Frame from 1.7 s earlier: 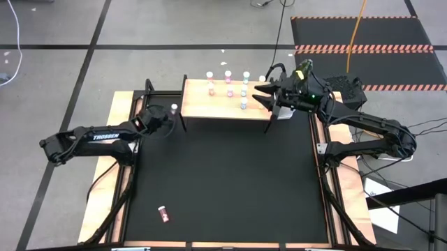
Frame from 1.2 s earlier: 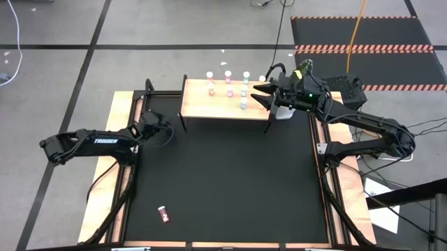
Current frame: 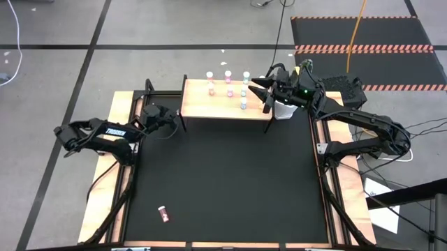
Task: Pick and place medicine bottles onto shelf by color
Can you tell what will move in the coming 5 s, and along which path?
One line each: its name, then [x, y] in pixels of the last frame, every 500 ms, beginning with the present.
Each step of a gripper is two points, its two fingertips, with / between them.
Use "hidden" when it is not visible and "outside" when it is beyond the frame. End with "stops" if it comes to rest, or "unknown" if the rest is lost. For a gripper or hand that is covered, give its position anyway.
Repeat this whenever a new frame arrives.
right gripper: [251, 79]/[248, 86] [250, 82]/[247, 89] [249, 83]/[247, 91] [250, 83]/[248, 91] [251, 85]/[249, 92] [251, 87]/[249, 94] [251, 89]/[249, 96] stops

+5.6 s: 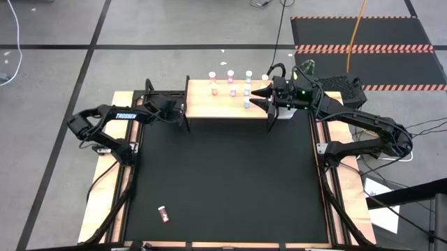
purple medicine bottle: [182, 109] [182, 110] [182, 110] [182, 110] [182, 110] [181, 108] [179, 109] [170, 119] [176, 127] [182, 125] [183, 131]
left gripper: [180, 105]/[182, 114] [178, 105]/[180, 114] [179, 106]/[181, 114] [180, 107]/[182, 115] [180, 108]/[182, 114] [179, 109]/[182, 113] [176, 109]/[180, 114] [167, 120]/[172, 124] [171, 128]/[175, 132] [175, 129]/[180, 135] [179, 132]/[183, 139]
right gripper: [251, 92]/[249, 100] [251, 94]/[249, 102] [251, 94]/[249, 102] [251, 94]/[249, 102] [251, 94]/[249, 102] [251, 94]/[249, 102] [251, 95]/[249, 102] [251, 96]/[249, 103] [247, 105]/[247, 113] [224, 112]/[227, 124] [186, 120]/[190, 132]

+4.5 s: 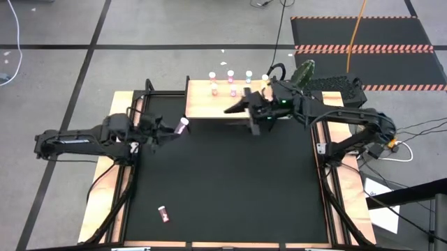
purple medicine bottle: [182, 125] [183, 131] [189, 135] [189, 135] [190, 135] [190, 135] [193, 130] [202, 117] [210, 105] [220, 99] [231, 101]
left gripper: [175, 129]/[180, 135] [179, 132]/[183, 139] [187, 135]/[190, 143] [188, 136]/[191, 144] [188, 136]/[191, 144] [188, 135]/[191, 144] [188, 135]/[191, 144] [190, 134]/[191, 144] stops
right gripper: [224, 112]/[227, 124] [186, 120]/[190, 132] [187, 126]/[192, 138] [186, 123]/[191, 137] [187, 125]/[192, 136] [188, 127]/[192, 136] [192, 122]/[195, 130] [200, 110]/[202, 118] [208, 97]/[208, 105] [218, 90]/[217, 98] [230, 94]/[228, 101]

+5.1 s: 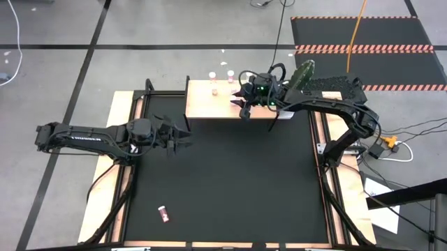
red medicine bottle: [163, 214] [163, 214] [163, 214] [163, 214] [163, 214] [163, 214] [163, 215] [160, 215] [173, 212] [213, 191] [232, 185]
left gripper: [192, 133]/[192, 144] [192, 132]/[192, 143] [192, 132]/[192, 143] [189, 138]/[190, 147] [178, 165]/[174, 173] [165, 195]/[156, 202] [168, 212]/[157, 216] [164, 215]/[156, 216] [177, 212]/[170, 215] [206, 183]/[201, 188] [215, 161]/[212, 167]
right gripper: [232, 94]/[230, 101] [233, 94]/[230, 101] [233, 92]/[230, 101] [237, 84]/[235, 94] [238, 97]/[237, 107] [237, 114]/[238, 123] [236, 122]/[235, 131] [240, 119]/[239, 130] [238, 128]/[240, 139] [225, 121]/[227, 131] [225, 126]/[227, 136]

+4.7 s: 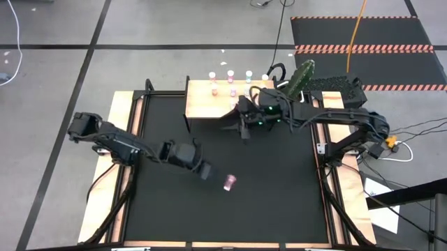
red medicine bottle: [229, 183] [235, 187] [238, 190] [238, 190] hidden hidden hidden [226, 157] [220, 150] [215, 149] [216, 150]
left gripper: [217, 172]/[213, 177] [213, 153]/[211, 161] [211, 142]/[210, 151] [212, 147]/[210, 155] [210, 158]/[208, 165] [207, 165]/[204, 170] [207, 163]/[203, 170] [207, 156]/[204, 167] [214, 151]/[213, 168] [216, 145]/[217, 161] [216, 147]/[218, 158]
right gripper: [219, 119]/[221, 128] [228, 131]/[231, 140] [234, 154]/[238, 164] [234, 180]/[239, 191] [233, 185]/[237, 195] [233, 185]/[236, 194] [232, 183]/[235, 191] [228, 164]/[229, 172] [220, 145]/[219, 153] [215, 143]/[214, 152] [215, 144]/[215, 153]

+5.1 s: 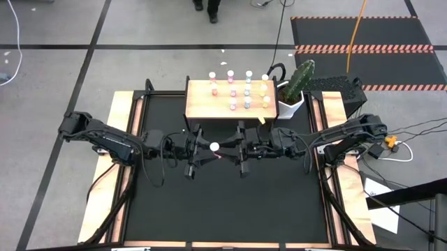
red medicine bottle: [216, 150] [216, 149] [216, 148] [217, 147] [219, 144] [221, 142] [222, 141] [221, 140] [221, 139] [221, 139] hidden
left gripper: [216, 147]/[219, 158] [216, 147]/[219, 157] [216, 147]/[219, 156] [217, 145]/[220, 154] [219, 143]/[222, 151] [221, 140]/[223, 148] [222, 139]/[224, 146] [222, 138]/[223, 145] [222, 138]/[223, 144] [222, 137]/[223, 144] [212, 130]/[212, 136]
right gripper: [216, 144]/[216, 153] [216, 143]/[216, 153] [215, 143]/[216, 152] [216, 141]/[217, 150] [218, 139]/[219, 148] [219, 137]/[221, 146] [220, 134]/[221, 143] [219, 135]/[221, 143] [219, 134]/[221, 142] [219, 134]/[221, 141] [218, 121]/[219, 129]

